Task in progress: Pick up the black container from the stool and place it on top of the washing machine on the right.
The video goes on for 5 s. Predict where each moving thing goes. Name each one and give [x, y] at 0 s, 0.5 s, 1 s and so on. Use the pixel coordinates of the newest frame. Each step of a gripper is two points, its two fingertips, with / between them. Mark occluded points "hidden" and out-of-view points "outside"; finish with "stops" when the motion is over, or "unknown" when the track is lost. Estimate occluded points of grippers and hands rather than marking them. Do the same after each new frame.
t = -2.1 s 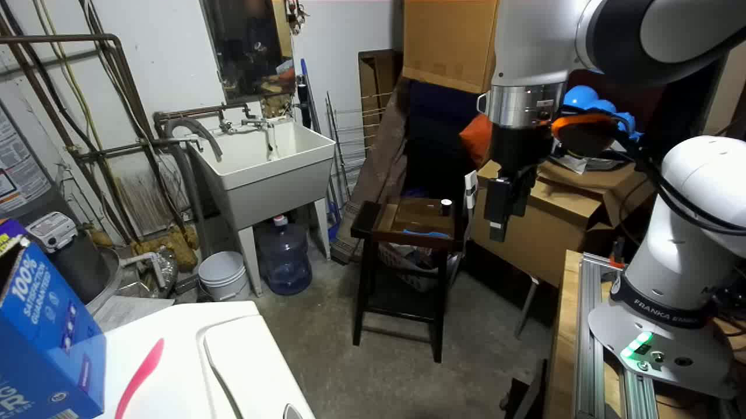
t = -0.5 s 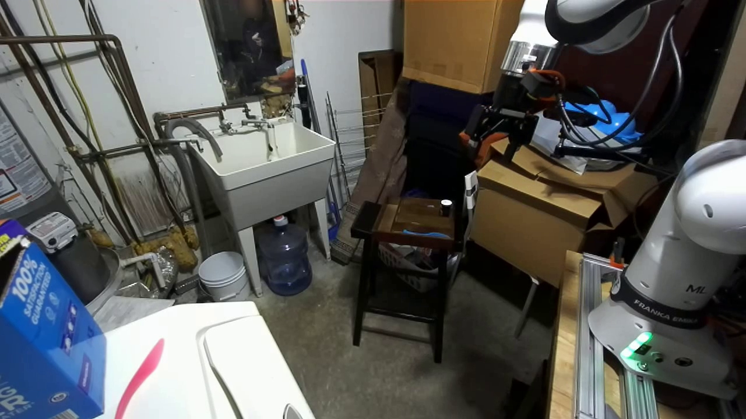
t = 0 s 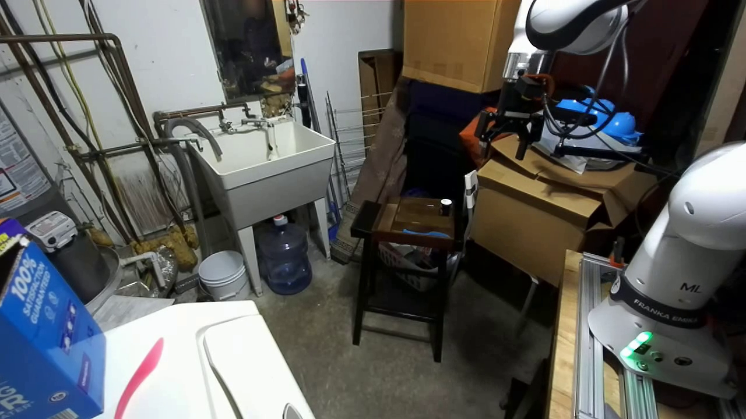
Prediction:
gripper: [517, 159]/[484, 158] [518, 152]/[487, 155] [502, 145]/[473, 149] [502, 144]/[473, 148] [492, 149]/[465, 150] [469, 171]/[445, 175] [467, 172]/[444, 175] [463, 193]/[441, 193] [459, 200]/[438, 200] [456, 200]/[435, 200] [453, 203]/[433, 203]

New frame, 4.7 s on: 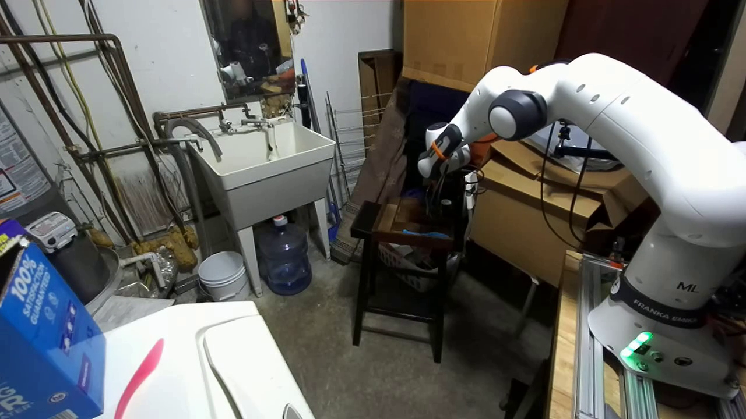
black can: [445, 208] [443, 208] [438, 202] [432, 195] hidden hidden hidden [309, 225] [300, 232] [251, 307] [241, 331]
gripper: [455, 201]/[434, 201] [451, 204]/[433, 205] [446, 206]/[436, 206] [436, 190]/[426, 191] [424, 181]/[413, 185] [414, 180]/[404, 184] [352, 194]/[342, 200] [307, 211]/[298, 220] [299, 217]/[291, 227] [245, 289]/[237, 306] [230, 311]/[226, 331]

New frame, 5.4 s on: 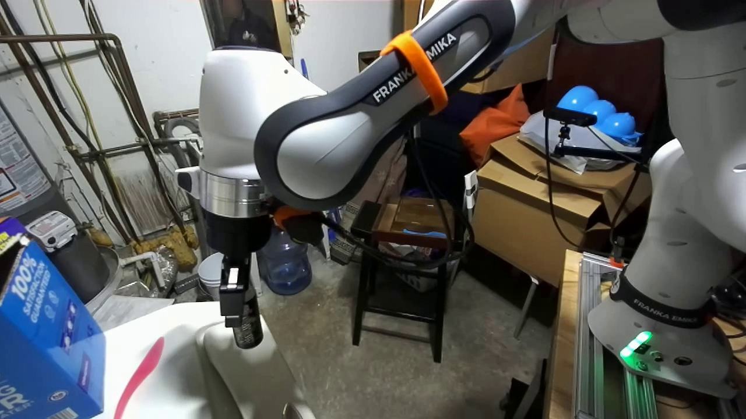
black can: [245, 319] [239, 340] [227, 371] [200, 387] [184, 396] hidden hidden hidden hidden [175, 416] [168, 414]
gripper: [236, 304]/[233, 323] [225, 327]/[230, 346] [208, 364]/[221, 383] [187, 386]/[204, 403] [152, 392]/[166, 414] outside outside outside outside [150, 413]/outside [130, 411]/outside

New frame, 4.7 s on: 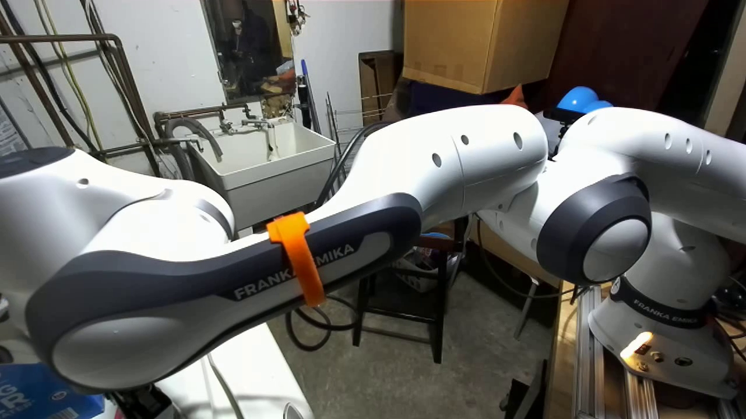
black can: [171, 414] [165, 414] [152, 414] [146, 411] [146, 411] hidden hidden hidden hidden hidden hidden
gripper: [139, 411]/outside [129, 410]/outside [123, 406]/outside [112, 393]/outside [102, 410]/outside outside outside outside outside outside outside

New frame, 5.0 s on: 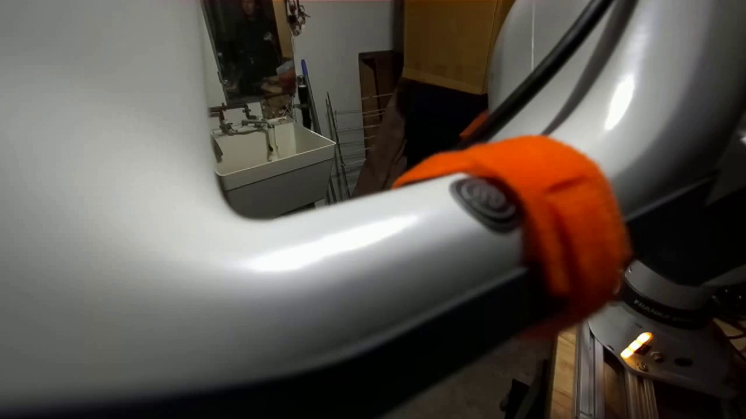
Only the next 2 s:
gripper: outside [37, 27]/outside outside stops

